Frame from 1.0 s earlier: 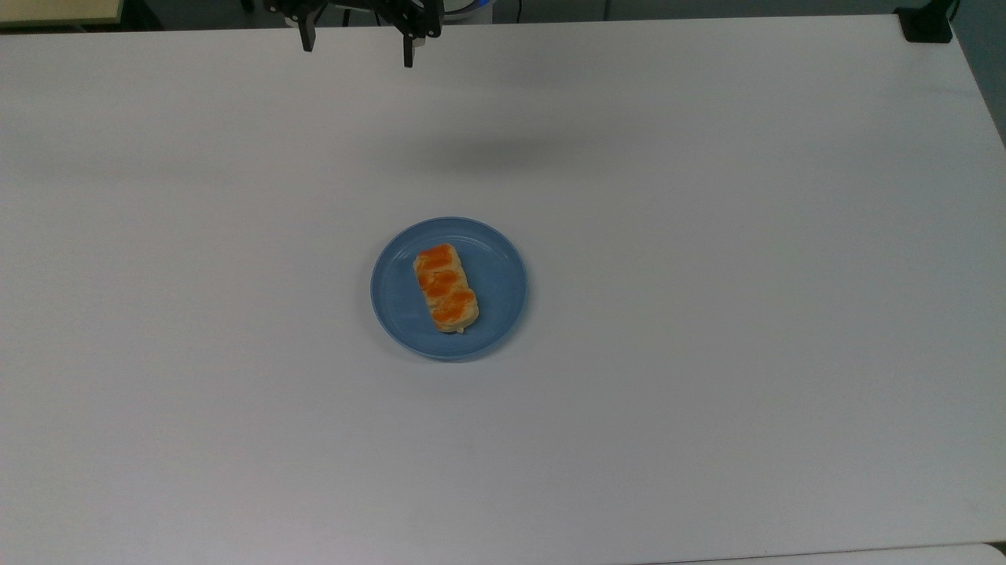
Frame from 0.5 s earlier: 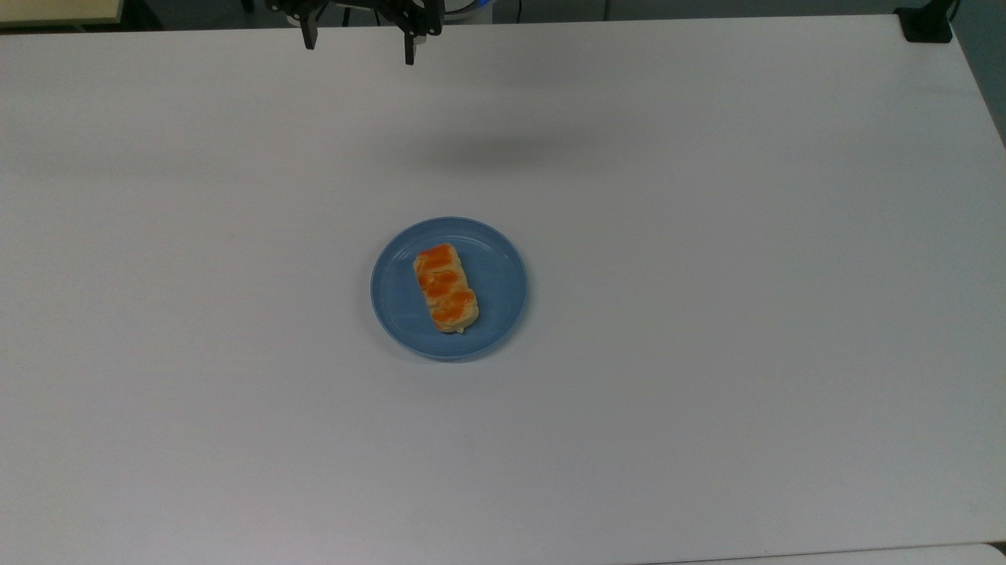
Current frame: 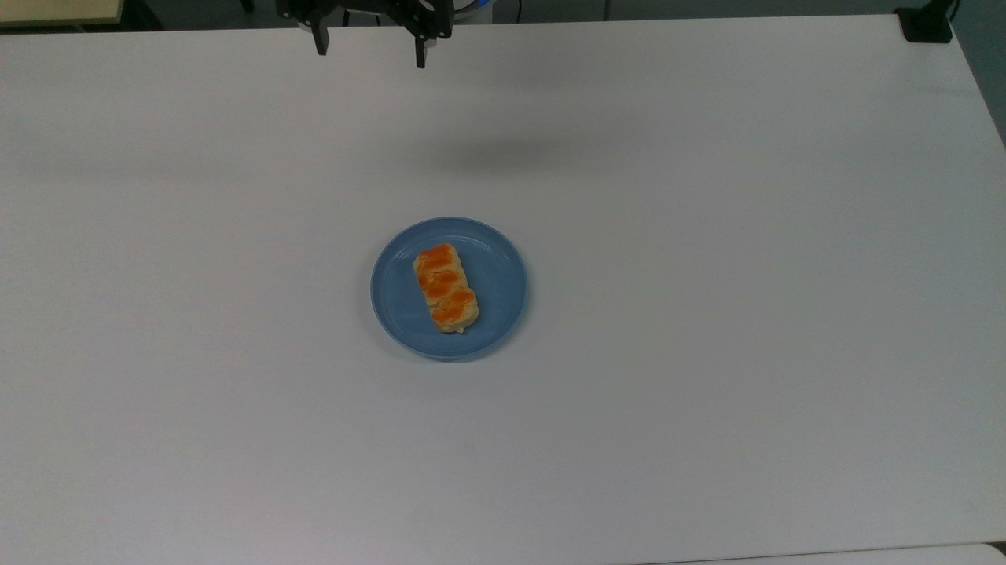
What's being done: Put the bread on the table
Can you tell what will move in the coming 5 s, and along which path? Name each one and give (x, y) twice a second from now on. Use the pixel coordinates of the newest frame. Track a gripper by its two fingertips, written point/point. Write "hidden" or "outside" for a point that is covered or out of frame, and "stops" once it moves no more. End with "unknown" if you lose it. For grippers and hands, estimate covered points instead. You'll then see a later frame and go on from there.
toasted bread: (446, 289) (446, 289) (446, 289) (446, 289) (446, 289) (420, 281) (348, 268) (269, 283) (253, 289) stops
gripper: (328, 48)/(417, 60) (349, 126)/(432, 130) (401, 244)/(474, 241) (410, 277)/(480, 273) (420, 287)/(467, 284) (425, 287)/(452, 286) (306, 251)/(335, 252) (228, 266)/(259, 267) (220, 282)/(283, 283) (217, 236)/(297, 243) (303, 79)/(393, 90)

